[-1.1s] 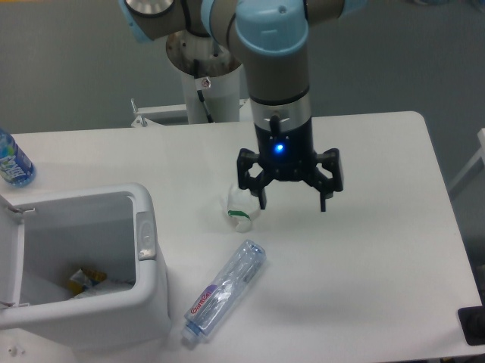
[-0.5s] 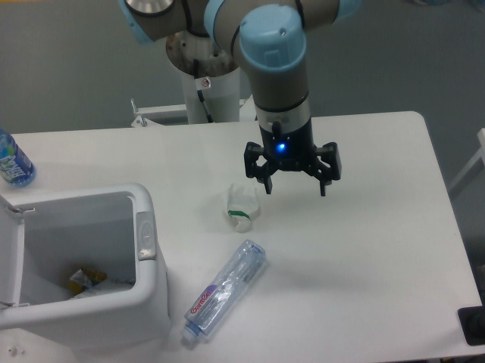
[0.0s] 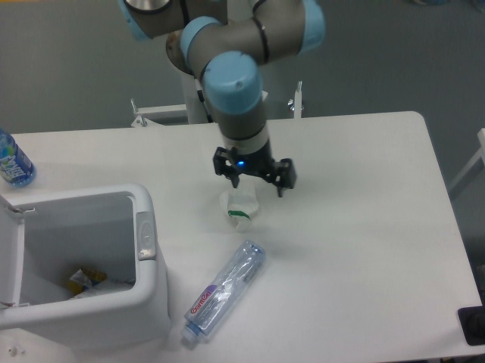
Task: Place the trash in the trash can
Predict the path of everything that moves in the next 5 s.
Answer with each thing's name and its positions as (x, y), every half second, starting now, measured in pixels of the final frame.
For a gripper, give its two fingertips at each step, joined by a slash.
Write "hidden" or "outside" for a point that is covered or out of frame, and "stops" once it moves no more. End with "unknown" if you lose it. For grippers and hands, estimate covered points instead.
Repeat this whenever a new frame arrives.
crumpled white wrapper with green stripe: (241, 207) (241, 207) (240, 205) (246, 204) (269, 202) (258, 216) (182, 220) (88, 234) (96, 257) (105, 281) (105, 281)
gripper: (282, 192)/(240, 186) (244, 205)/(212, 187) (235, 204)/(205, 186) (229, 202)/(227, 200) (257, 189)/(257, 189) (250, 190)/(250, 190) (165, 188)/(165, 188) (74, 205)/(51, 196) (106, 218)/(38, 193) (247, 225)/(188, 221) (287, 254)/(243, 241)

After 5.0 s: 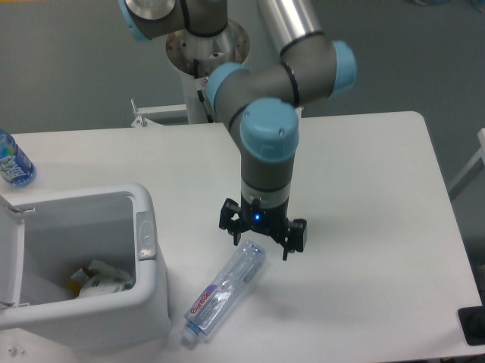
clear plastic bottle with red label: (225, 291) (225, 291) (225, 291) (225, 291) (227, 296) (252, 313) (241, 313) (141, 293) (41, 274) (77, 278) (114, 283)
gripper: (287, 254)/(243, 241) (264, 275)/(225, 259) (258, 280)/(221, 263) (255, 282)/(222, 266) (252, 282)/(228, 271) (278, 293)/(251, 284) (315, 297)/(277, 294) (192, 262)/(148, 254) (82, 253)/(36, 238) (98, 249)/(35, 229) (298, 238)/(234, 242)

